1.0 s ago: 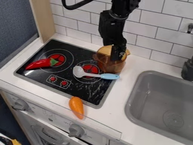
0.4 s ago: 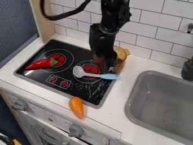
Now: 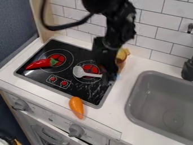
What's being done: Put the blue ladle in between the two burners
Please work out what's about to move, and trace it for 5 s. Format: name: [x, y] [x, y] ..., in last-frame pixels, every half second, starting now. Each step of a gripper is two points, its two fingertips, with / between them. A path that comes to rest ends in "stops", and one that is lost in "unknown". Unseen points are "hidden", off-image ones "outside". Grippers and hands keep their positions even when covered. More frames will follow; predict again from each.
ladle with blue handle: [95, 74] [95, 74] [95, 74] [93, 77] [91, 80] [84, 75] [74, 73] [60, 68] [48, 64] [49, 60] [63, 52]
red chili pepper: [42, 64] [42, 64] [42, 64] [42, 64] [42, 64] [42, 64] [42, 64] [42, 64] [42, 64] [44, 62] [55, 54]
amber transparent pot: [111, 59] [111, 59] [110, 55] [110, 54] [110, 53] stops
black robot gripper: [109, 85]/[108, 76] [113, 87]/[112, 75] [115, 85]/[114, 75] [113, 85]/[112, 77] [111, 86]/[111, 79] [107, 79]/[107, 73] [94, 73]/[93, 67] [79, 64]/[76, 60] [64, 56]/[62, 53] [66, 53]/[64, 49] [79, 46]/[76, 43]

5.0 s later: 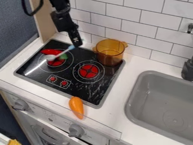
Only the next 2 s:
ladle with blue handle: [63, 52] [66, 50] [70, 48] [65, 54] [60, 61]
red chili pepper: [55, 54] [56, 50] [58, 46] stops
black robot gripper: [79, 46]/[76, 43] [83, 45]/[80, 41] [87, 43]/[84, 40] [83, 52]/[81, 48] [79, 60]/[78, 56]

